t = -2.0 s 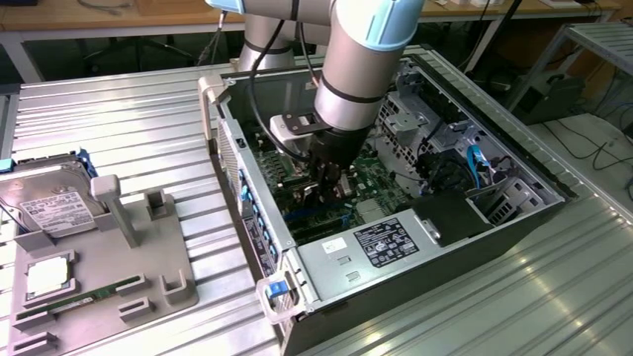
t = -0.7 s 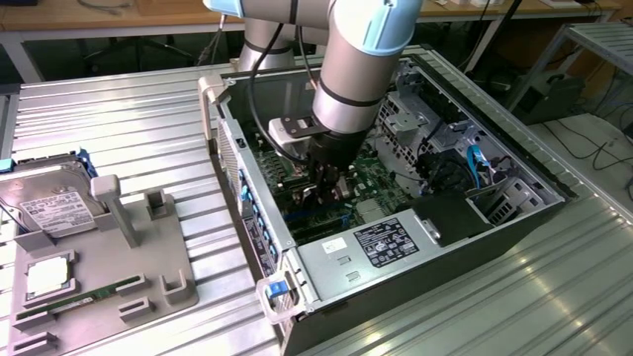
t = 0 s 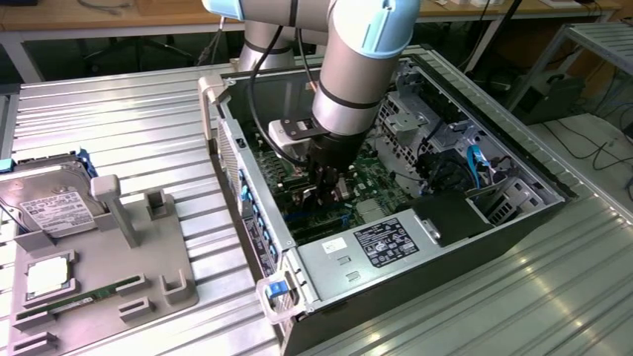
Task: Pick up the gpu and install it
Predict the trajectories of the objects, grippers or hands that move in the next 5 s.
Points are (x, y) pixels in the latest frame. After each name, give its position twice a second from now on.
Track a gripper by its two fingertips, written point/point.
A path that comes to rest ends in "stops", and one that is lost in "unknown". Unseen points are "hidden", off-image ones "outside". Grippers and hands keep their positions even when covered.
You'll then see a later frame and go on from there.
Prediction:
gripper: (311, 198)/(316, 207) (311, 198)/(316, 207) (311, 198)/(316, 207) (311, 199)/(316, 207) (311, 199)/(315, 207) (310, 201)/(315, 210) (310, 201)/(315, 210) (310, 199)/(315, 209) (311, 191)/(317, 204) (313, 182)/(319, 195) (314, 172)/(321, 185)

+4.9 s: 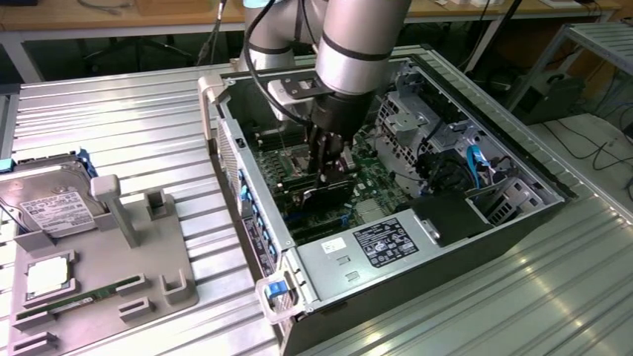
gripper: (314, 174)/(321, 187) (315, 170)/(322, 183) (318, 175)/(319, 178) (318, 176)/(319, 176) (318, 176)/(319, 176) (318, 176)/(319, 176) (315, 179)/(316, 179) (313, 181)/(313, 182) (307, 182)/(307, 182) (300, 182)/(300, 182) (297, 181)/(297, 181)

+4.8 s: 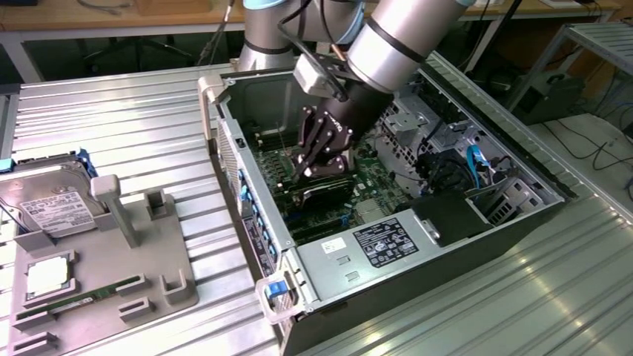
gripper: (298, 181)/(299, 181) (296, 180)/(296, 181) (293, 181)/(293, 182) (289, 183)/(289, 183) (285, 183)/(285, 184) (282, 183)/(282, 184) (280, 183)/(280, 184) (276, 185)/(276, 185) (272, 187)/(272, 187) stops

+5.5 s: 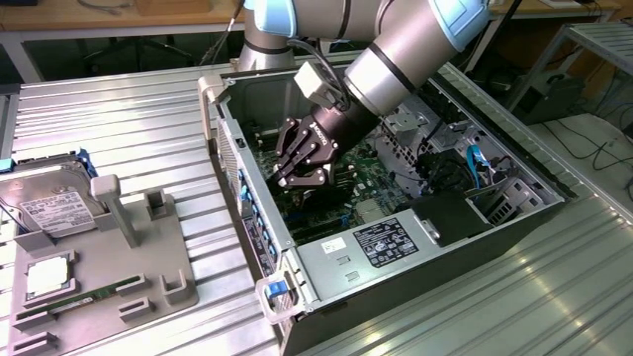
gripper: (269, 191)/(269, 191) (267, 192)/(267, 192) (269, 192)/(269, 192) (272, 191)/(272, 192) (278, 192)/(278, 192) (286, 193)/(286, 193) (290, 189)/(290, 190) (292, 189)/(292, 189) (297, 189)/(297, 189) stops

